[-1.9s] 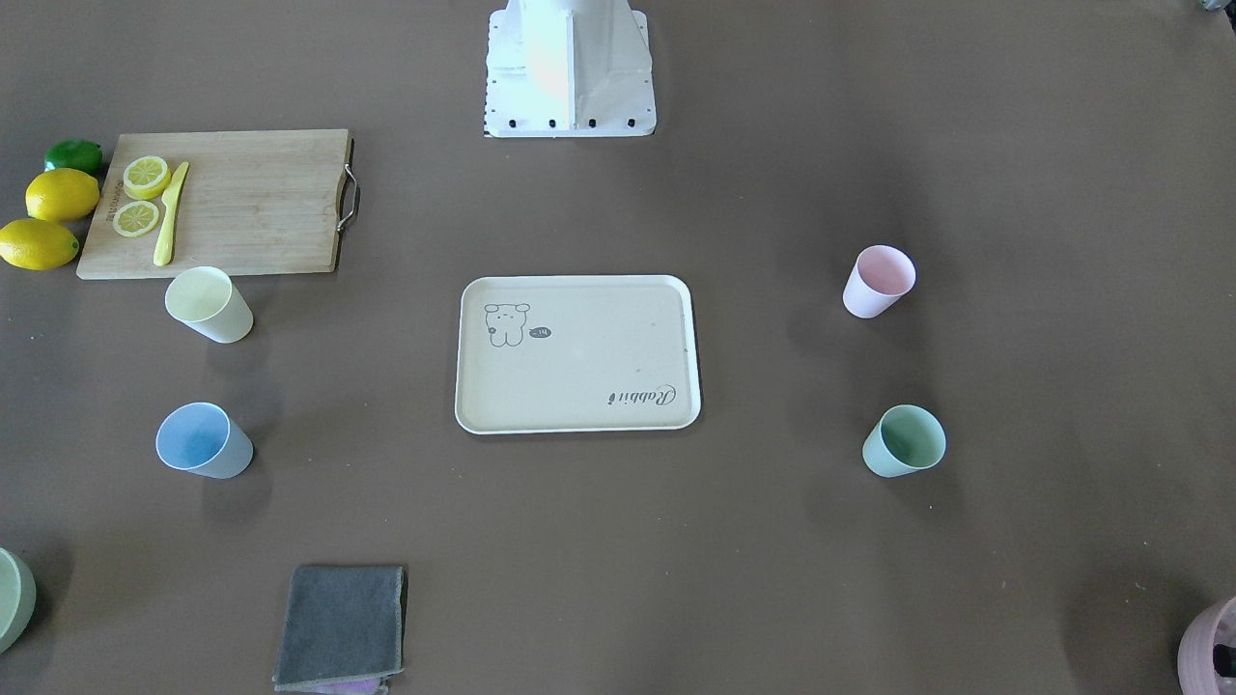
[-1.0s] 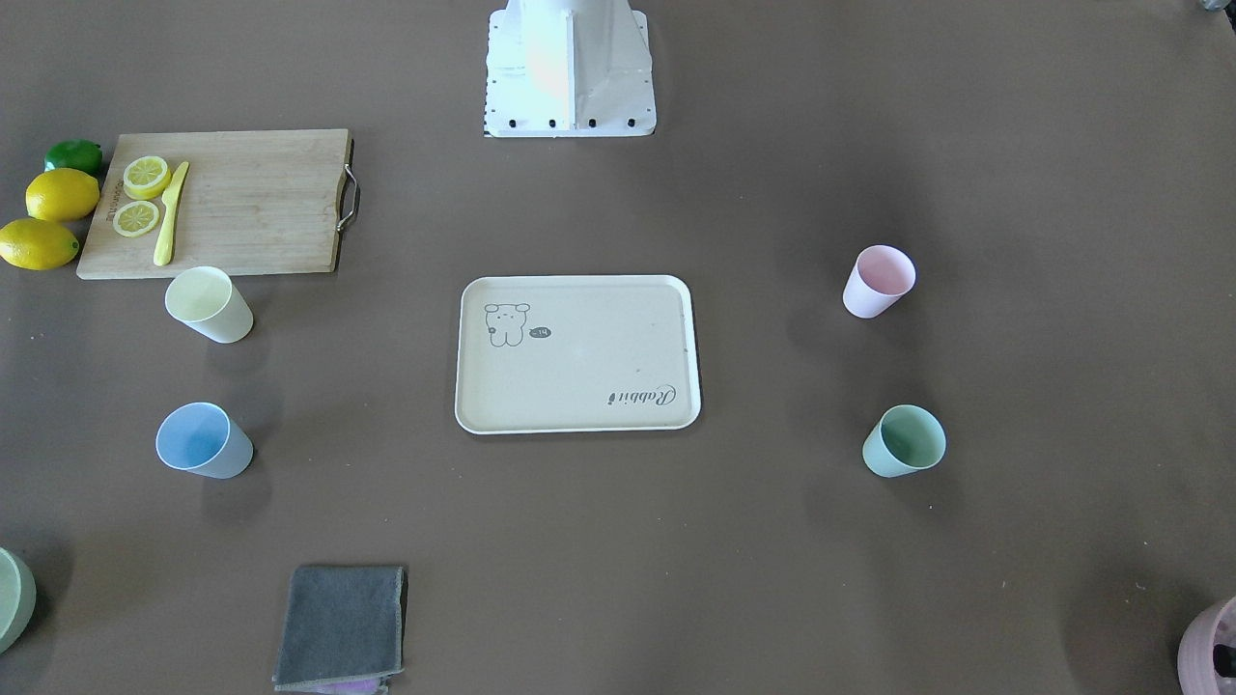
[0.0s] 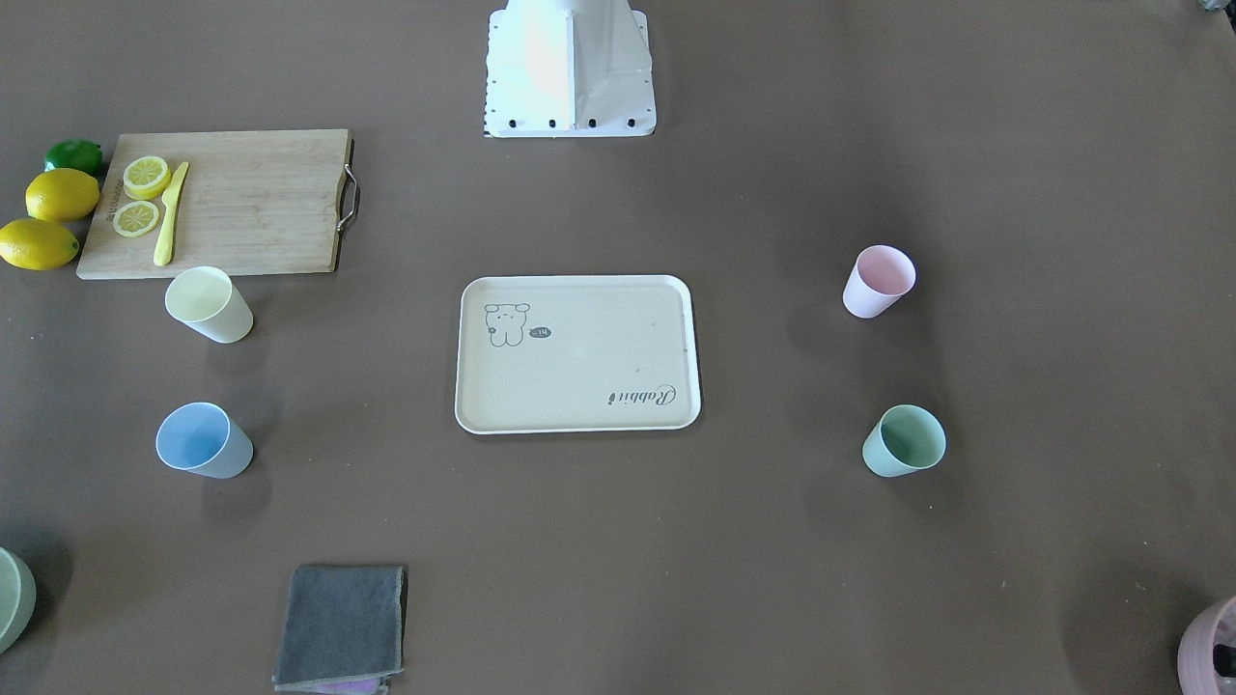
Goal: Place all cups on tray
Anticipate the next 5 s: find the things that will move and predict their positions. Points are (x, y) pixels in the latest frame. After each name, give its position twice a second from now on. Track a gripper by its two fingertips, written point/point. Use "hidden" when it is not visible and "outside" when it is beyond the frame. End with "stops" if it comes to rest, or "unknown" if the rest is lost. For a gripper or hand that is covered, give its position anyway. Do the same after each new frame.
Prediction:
green cup: (904, 440) (904, 440) (904, 440) (893, 440) (881, 439) (859, 436) (752, 407) (663, 383) (656, 376) stops
robot's left gripper: outside outside (1089, 441)/(1019, 427) (988, 449)/(925, 440) (935, 444)/(912, 440) (893, 445)/(891, 445) (783, 417)/(781, 417) (686, 380)/(684, 380) (679, 373)/(674, 373) (776, 381)/(707, 373) (938, 403)/(854, 385)
robot's right gripper: outside outside (15, 358)/outside (57, 359)/outside (60, 358)/outside (59, 358)/outside (58, 356)/outside (58, 357)/outside (65, 353)/outside (99, 331)/(12, 332) (165, 294)/(87, 295)

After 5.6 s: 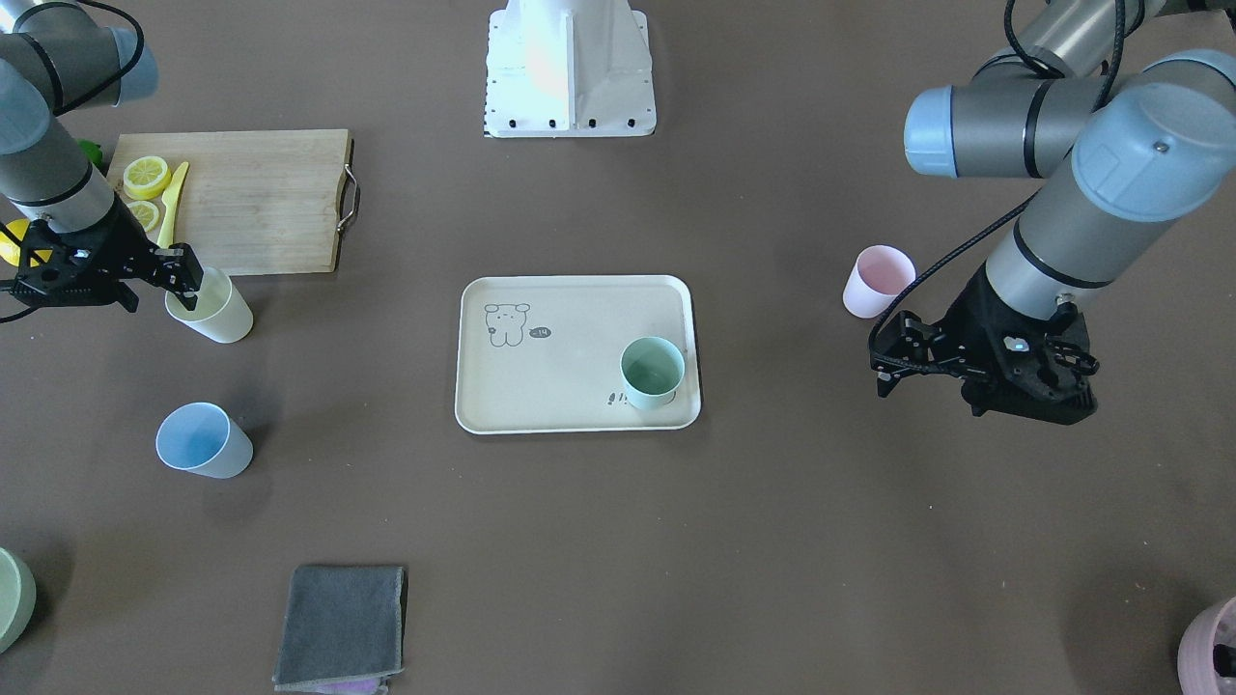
pale yellow cup: (209, 303) (217, 301) (300, 295) (389, 289) (479, 282) stops
robot's left gripper: (969, 408)/(883, 390) (974, 408)/(888, 391) (1080, 418)/(987, 397) (1124, 405)/(1033, 384) (1128, 403)/(1037, 383) (1130, 394)/(1040, 375) (1138, 335)/(1056, 321) (1061, 283)/(998, 272) (978, 269)/(920, 262) (939, 271)/(893, 268) (899, 272)/(892, 272)
robot's right gripper: (193, 305)/(132, 306) (191, 305)/(186, 305) (269, 305)/(266, 306) (421, 285)/(418, 285) (460, 280)/(457, 280) (485, 289)/(448, 288) (445, 321)/(370, 321) (302, 365)/(211, 370) (189, 379)/(91, 391) (171, 380)/(73, 392) (163, 383)/(65, 395)

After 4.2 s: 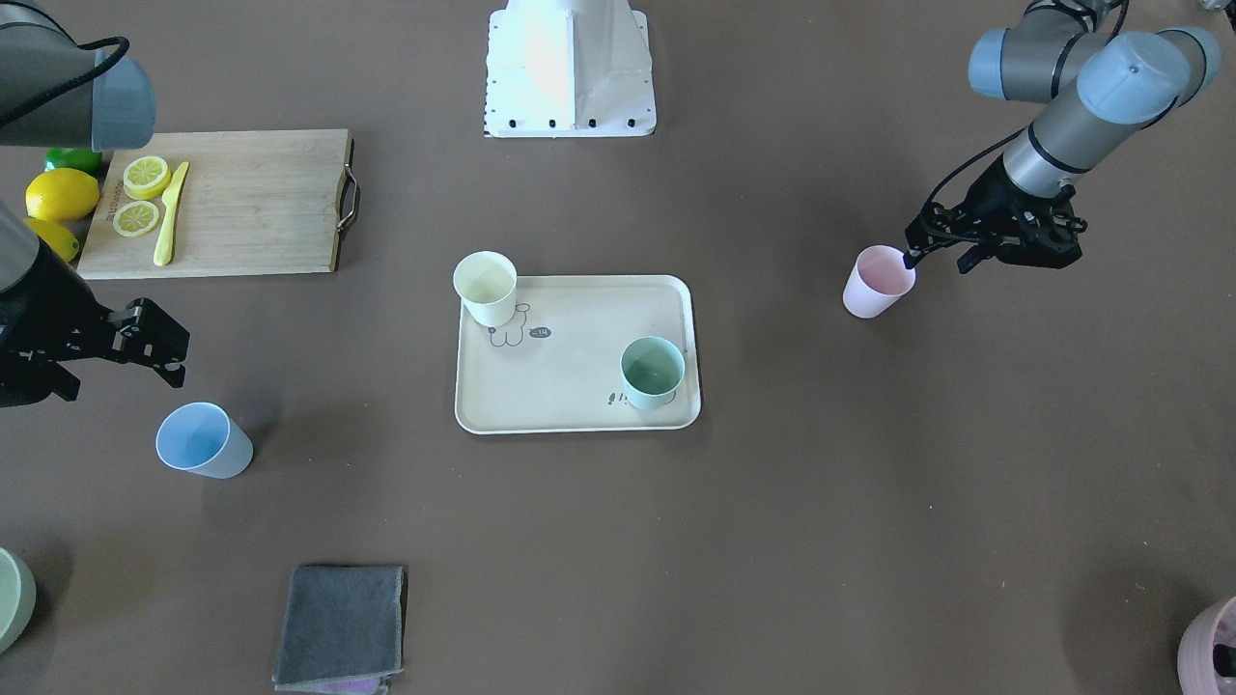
pink cup: (879, 282) (868, 277) (847, 272) (737, 272) (674, 274) (669, 277) stops
blue cup: (203, 440) (203, 440) (203, 440) (203, 440) (203, 440) (203, 440) (203, 440) (203, 440) (230, 431) (272, 417) (362, 401)
robot's left gripper: (961, 269)/(907, 264) (923, 273)/(887, 270) (876, 275)/(875, 274) (754, 274)/(753, 274) (693, 273)/(692, 273) (694, 273)/(677, 273) (815, 276)/(743, 275) (906, 293)/(830, 289) (916, 297)/(840, 293) (931, 300)/(854, 296) (1045, 322)/(963, 314)
robot's right gripper: (178, 380)/(80, 393) (169, 380)/(71, 392) (150, 389)/(52, 401) (110, 423)/(12, 439) (104, 432)/(7, 447) (115, 431)/(20, 447) (166, 421)/(82, 434) (198, 437)/(140, 445) (193, 446)/(186, 447) (251, 428)/(248, 428) (407, 381)/(404, 380)

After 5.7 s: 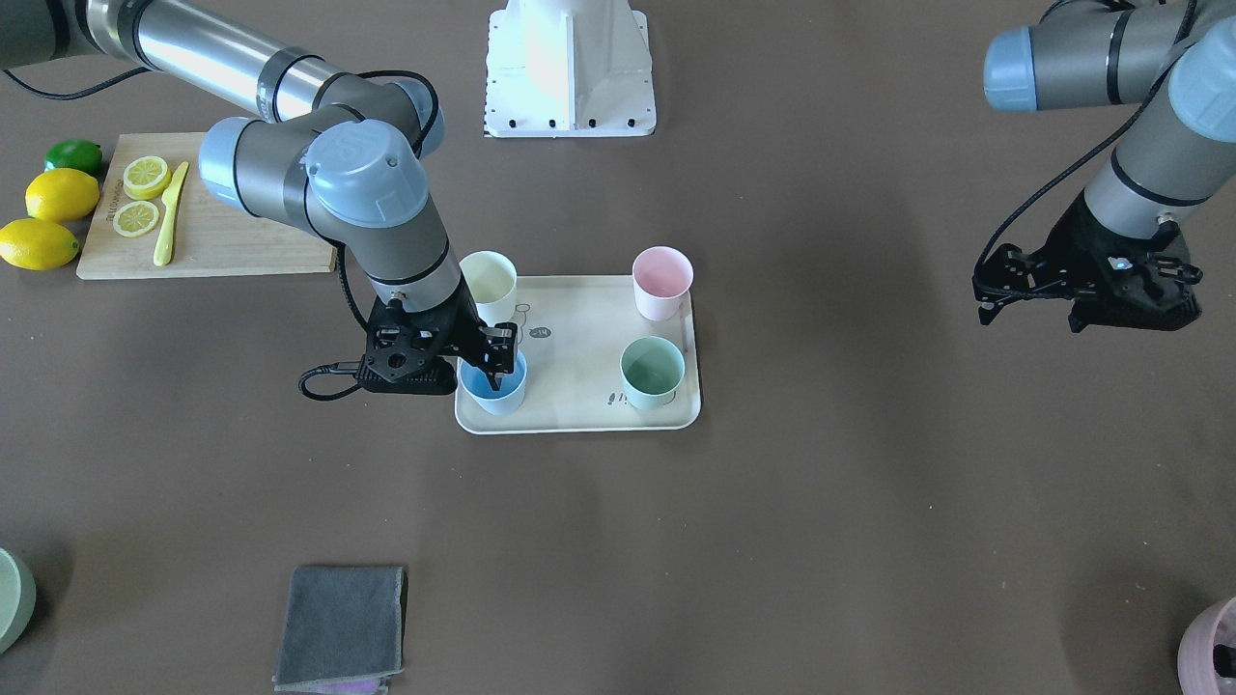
robot's left gripper: (1070, 326)/(987, 319) (1144, 317)/(1058, 311) outside outside outside outside outside outside outside outside outside
robot's right gripper: (492, 385)/(446, 383) (431, 408)/(350, 409) (189, 400)/(89, 412) outside outside outside outside outside outside stops

